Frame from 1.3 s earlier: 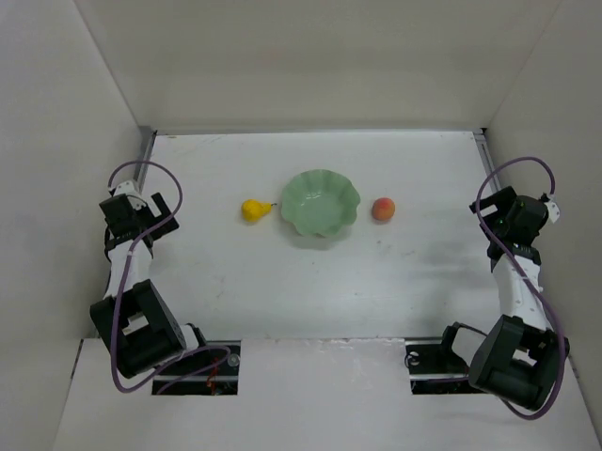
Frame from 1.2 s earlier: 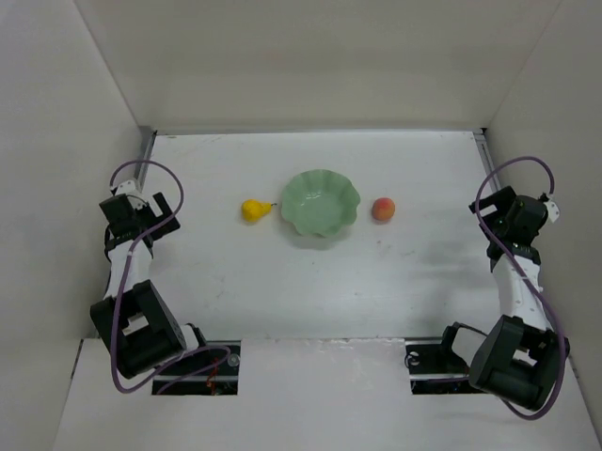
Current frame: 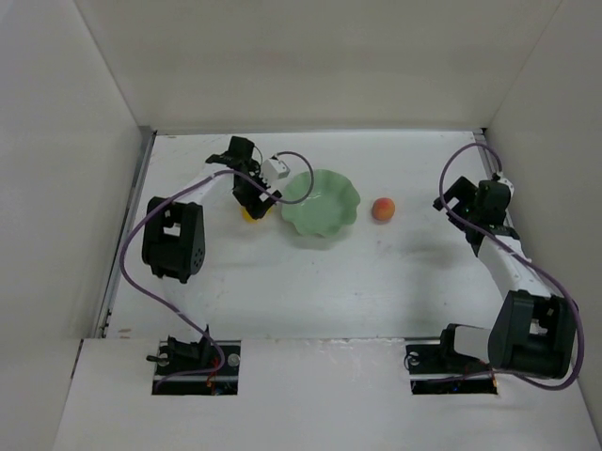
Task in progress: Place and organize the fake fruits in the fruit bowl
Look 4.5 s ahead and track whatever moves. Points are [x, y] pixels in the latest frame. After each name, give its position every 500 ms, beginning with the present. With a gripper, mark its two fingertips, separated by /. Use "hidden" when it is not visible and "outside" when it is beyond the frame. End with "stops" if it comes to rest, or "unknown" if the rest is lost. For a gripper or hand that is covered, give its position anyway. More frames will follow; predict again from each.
yellow pear: [255, 210] hidden hidden [313, 204] [313, 207] stops
red-orange peach: [383, 210] [383, 210] [383, 210] [383, 210] [382, 210] [375, 194] [352, 195] [335, 204] stops
robot's left gripper: [248, 195]/[263, 216] [246, 187]/[256, 199] [311, 172]/[320, 187] [309, 178]/[326, 203] [225, 143]/[254, 160] [187, 182]/[218, 189] [181, 183]/[213, 189] [180, 183]/[212, 187] [162, 192]/[192, 186] [142, 191]/[173, 182]
robot's right gripper: [437, 200]/[460, 219] [436, 192]/[459, 211] [423, 195]/[446, 213] [392, 204]/[416, 219] [372, 198]/[396, 211] [378, 205]/[397, 212] [331, 179]/[351, 181] [331, 177]/[360, 179] [467, 186]/[491, 209] [473, 196]/[496, 219]

